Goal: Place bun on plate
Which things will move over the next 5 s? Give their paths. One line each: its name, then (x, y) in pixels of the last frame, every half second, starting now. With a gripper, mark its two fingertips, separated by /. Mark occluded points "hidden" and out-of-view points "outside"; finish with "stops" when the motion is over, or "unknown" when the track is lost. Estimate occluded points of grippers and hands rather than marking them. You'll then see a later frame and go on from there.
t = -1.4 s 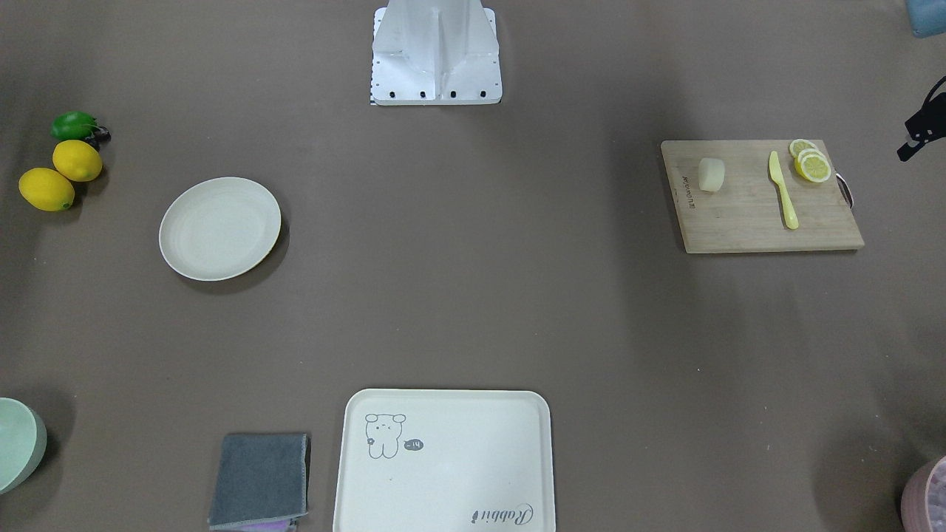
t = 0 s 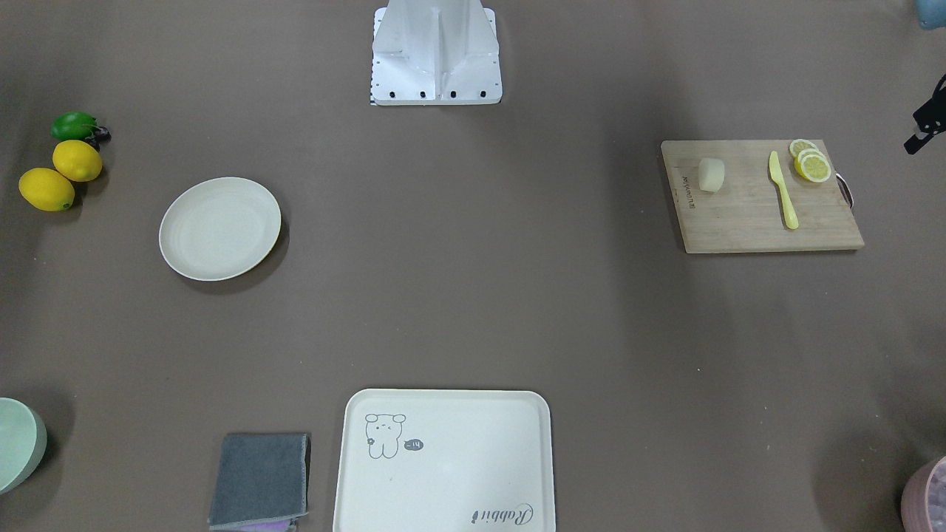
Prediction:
robot's left gripper: outside/(909, 151) outside/(909, 152) outside/(909, 152) outside/(908, 153) outside/(908, 153) outside/(899, 154) (932, 169)/(880, 154) (933, 174)/(880, 161) stops
robot's right gripper: outside outside outside outside outside outside (25, 205)/outside (100, 232)/(52, 245) (149, 235)/(107, 247) (165, 240)/(130, 250) (173, 241)/(150, 248)

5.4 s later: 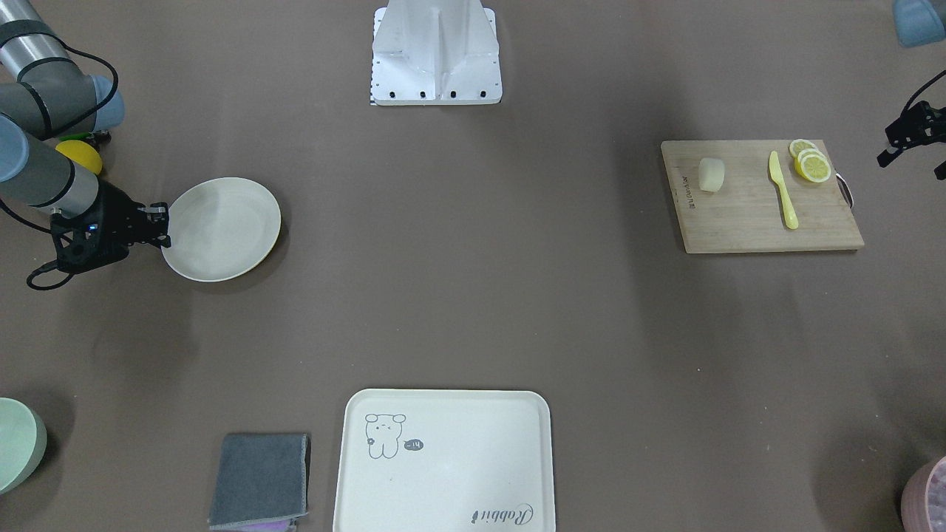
round white plate: (222, 229) (300, 225) (378, 221) (407, 219) (422, 217) (437, 215) stops
pale steamed bun: (711, 174) (711, 174) (711, 174) (710, 174) (709, 174) (708, 174) (660, 172) (596, 170) (532, 167) (485, 186) (453, 203)
robot's left gripper: (937, 176)/(883, 164) (915, 174)/(866, 168) (837, 178)/(793, 179) (774, 176)/(732, 176) (737, 172)/(695, 171) (725, 170)/(685, 168) (703, 174)/(688, 173) (667, 170)/(654, 169) (537, 164)/(522, 161) (466, 187)/(450, 185) (463, 203)/(446, 203)
robot's right gripper: (168, 243)/(166, 243) (213, 245)/(211, 245) (320, 227)/(318, 227) (380, 217)/(378, 217) (387, 217)/(385, 218) (404, 214)/(376, 218) (418, 200)/(372, 206) (405, 200)/(358, 206) (304, 222)/(256, 228) (191, 233)/(143, 242) (130, 234)/(81, 245)

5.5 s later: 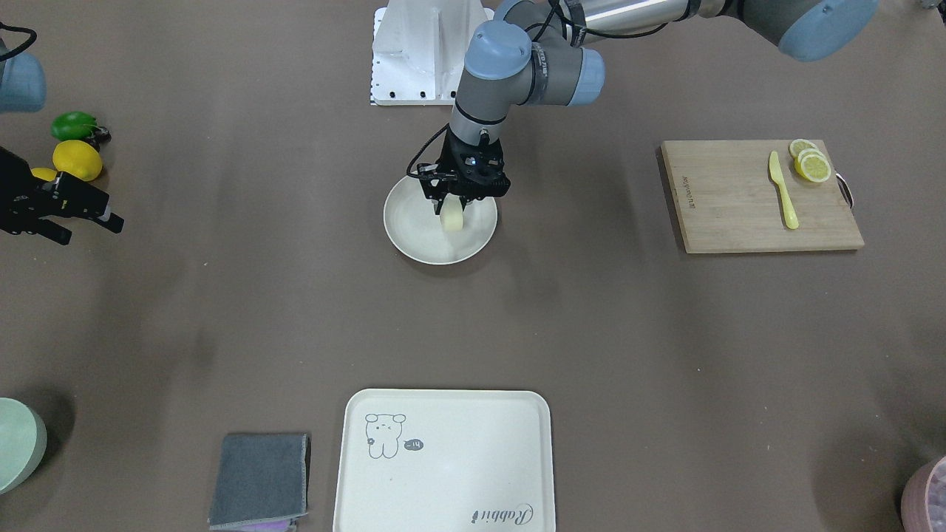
robot's left gripper: (461, 210)/(441, 209) (450, 206)/(426, 205) (470, 199)/(422, 194) (559, 184)/(508, 174) (759, 212)/(704, 195) outside/(931, 206) outside outside outside stops
robot's right gripper: (120, 228)/(70, 239) (118, 225)/(69, 235) (100, 226)/(50, 236) (40, 231)/outside outside outside outside outside outside stops

